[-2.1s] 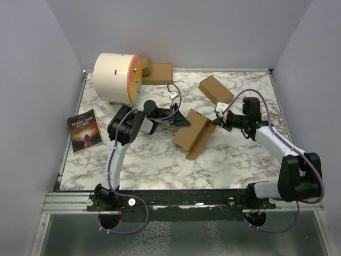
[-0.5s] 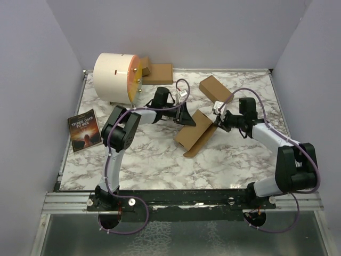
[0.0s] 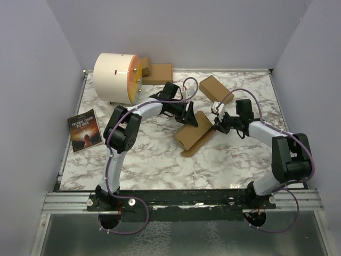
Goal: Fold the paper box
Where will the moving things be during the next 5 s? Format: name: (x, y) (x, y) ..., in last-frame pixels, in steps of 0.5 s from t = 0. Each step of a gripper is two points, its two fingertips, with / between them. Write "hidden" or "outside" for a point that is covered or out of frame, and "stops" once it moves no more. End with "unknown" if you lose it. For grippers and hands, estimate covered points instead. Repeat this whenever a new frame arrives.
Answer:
brown cardboard box: (194, 133) (190, 129) stops
robot's left gripper: (192, 124)/(197, 125) (188, 120)/(194, 122) (188, 120)/(194, 122) (186, 121)/(193, 121) (186, 122)/(192, 121) (186, 122)/(192, 121) (186, 122)/(192, 121) (186, 122)/(192, 121) (185, 122)/(192, 121) (184, 122)/(190, 121) (183, 122)/(189, 120)
robot's right gripper: (212, 128)/(213, 127) (212, 133)/(214, 128) (203, 151)/(203, 136) (201, 150)/(200, 132) (204, 158)/(200, 142) (197, 163)/(194, 153) (188, 158)/(187, 151) (186, 154)/(185, 150) (186, 153)/(186, 151) stops

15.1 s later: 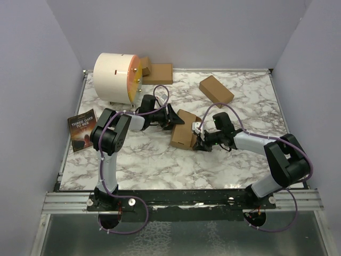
brown cardboard box: (185, 130) (185, 130) (185, 130) (186, 130) (186, 130) (186, 130) (186, 127) (188, 125) (192, 123) (194, 123) (196, 122)
robot's left gripper: (179, 126)/(183, 122) (179, 126)/(183, 122) (179, 126)/(184, 123) (180, 125)/(185, 122) (180, 125)/(186, 123) (180, 124)/(186, 123) (179, 122)/(186, 120) (184, 119)/(192, 120) (188, 116)/(196, 117) (191, 115)/(199, 118) (192, 116)/(200, 119)
robot's right gripper: (193, 149)/(193, 148) (193, 149)/(193, 148) (193, 149)/(193, 148) (193, 149)/(193, 148) (193, 150)/(193, 148) (211, 131)/(212, 128) (218, 126)/(219, 124) (218, 126)/(220, 123) (221, 124)/(222, 121) stops

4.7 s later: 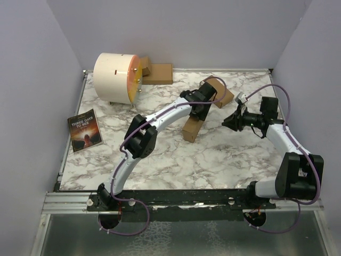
brown cardboard box: (195, 122) (196, 122) (196, 121) (187, 121) (168, 127) (167, 127) (167, 126) (180, 130) (196, 142) (198, 143) (194, 140)
robot's left gripper: (191, 116)/(199, 119) (192, 116)/(200, 119) (193, 116)/(201, 120) (185, 114)/(193, 116) (166, 119)/(175, 121) (164, 118)/(180, 124) (154, 111)/(156, 111) (169, 127)/(170, 127) (194, 135)/(195, 135) (174, 134)/(175, 134) (180, 145)/(181, 145)
robot's right gripper: (222, 123)/(224, 120) (223, 123)/(225, 120) (224, 122)/(226, 120) (227, 122)/(228, 119) (225, 125)/(227, 122) (225, 125)/(227, 123) (225, 127)/(226, 124) (224, 128)/(225, 126) (224, 129)/(225, 128) (216, 136)/(216, 135) (206, 138)/(207, 137)

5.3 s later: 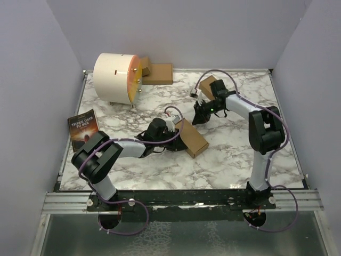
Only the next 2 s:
robot's left gripper: (186, 147)/(187, 147) (175, 129)/(185, 133) (159, 81)/(173, 87) (153, 81)/(167, 86) (151, 85)/(165, 91)
robot's right gripper: (193, 124)/(193, 123) (214, 104)/(222, 93) (232, 86)/(247, 75) (244, 76)/(264, 68) (243, 78)/(262, 71)

